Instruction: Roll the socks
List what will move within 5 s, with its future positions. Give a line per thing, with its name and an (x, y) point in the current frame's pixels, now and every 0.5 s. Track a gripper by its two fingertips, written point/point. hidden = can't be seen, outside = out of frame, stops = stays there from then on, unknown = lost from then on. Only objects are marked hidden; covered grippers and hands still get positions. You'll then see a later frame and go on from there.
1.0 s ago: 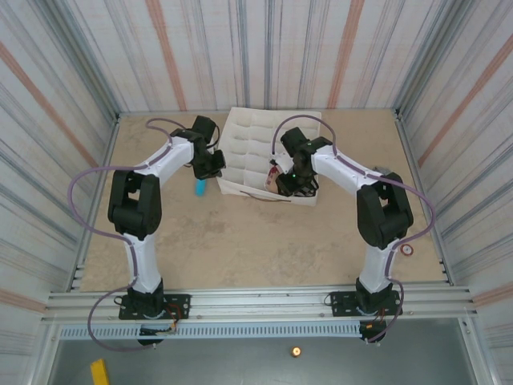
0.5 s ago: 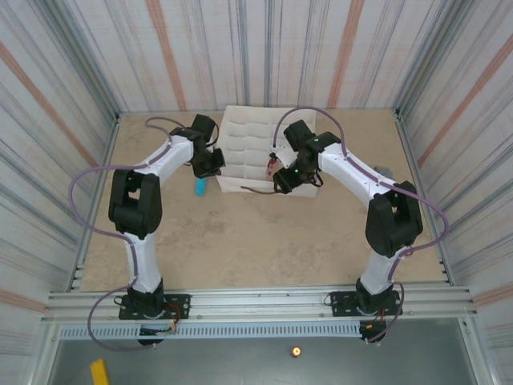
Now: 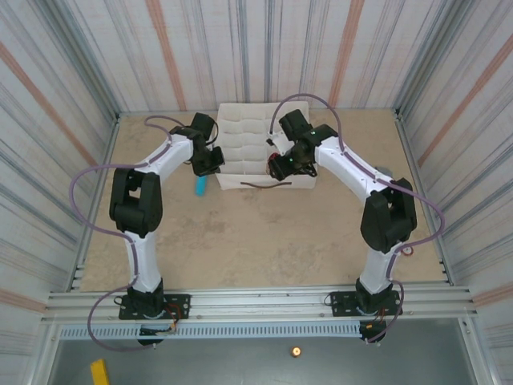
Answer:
white divided organizer box: (265, 146) (266, 146) (267, 145) (267, 144) (269, 138) (270, 132) stops
red and beige rolled sock: (276, 164) (275, 165) (275, 166) (276, 165) (282, 159) hidden hidden (281, 150) stops
black patterned rolled sock: (304, 169) (303, 169) (303, 169) (304, 167) (307, 160) hidden hidden (306, 152) stops
robot's left gripper: (219, 172)/(219, 172) (219, 171)/(220, 171) (220, 170)/(220, 170) (220, 170)/(220, 170) (225, 162)/(226, 162) (213, 164)/(235, 154) (187, 149)/(212, 143) (162, 179)/(187, 179) stops
robot's right gripper: (272, 175)/(288, 166) (271, 152)/(280, 149) (275, 166)/(277, 166) (270, 170)/(276, 168) (270, 151)/(288, 144) (281, 158)/(308, 149) (315, 180)/(344, 175) (339, 181)/(367, 183) (344, 180)/(371, 183) (345, 173)/(371, 177) (345, 174)/(371, 177)

